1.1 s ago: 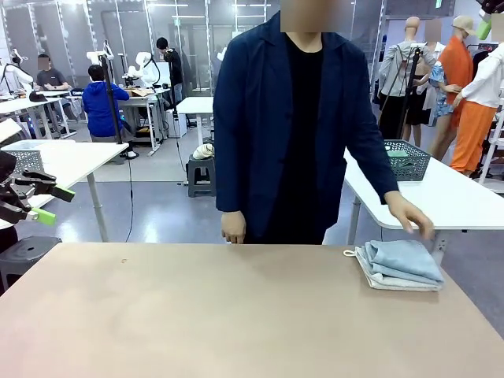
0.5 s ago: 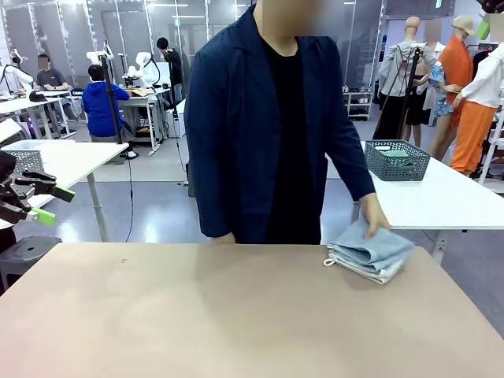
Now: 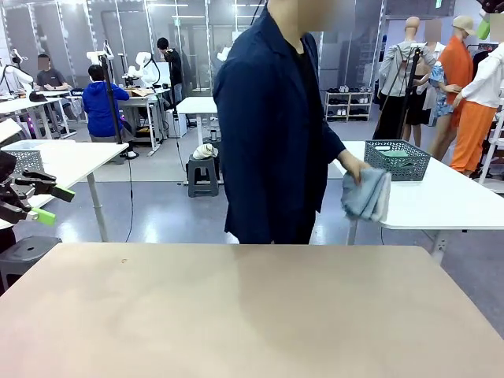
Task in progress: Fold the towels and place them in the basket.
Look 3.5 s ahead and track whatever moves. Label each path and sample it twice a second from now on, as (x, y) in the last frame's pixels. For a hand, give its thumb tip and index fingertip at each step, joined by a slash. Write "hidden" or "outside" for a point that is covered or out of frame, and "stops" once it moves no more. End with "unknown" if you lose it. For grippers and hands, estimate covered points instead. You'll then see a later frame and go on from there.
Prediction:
stack of folded blue and white towels: (367, 195) (396, 146) (395, 140) (395, 155) stops
hand on the left: (272, 253)/(264, 261) (304, 243)/(296, 248) (329, 227)/(317, 229) (335, 220)/(322, 223) (323, 220)/(311, 224) (327, 216)/(316, 220) (337, 210)/(326, 215) (352, 191)/(344, 196)
hand on the right: (358, 183)/(370, 175) (390, 134)/(388, 131) (387, 128)/(384, 132) (383, 146)/(387, 147) (387, 149)/(389, 146) (381, 142)/(384, 137) (346, 144)/(347, 147) outside

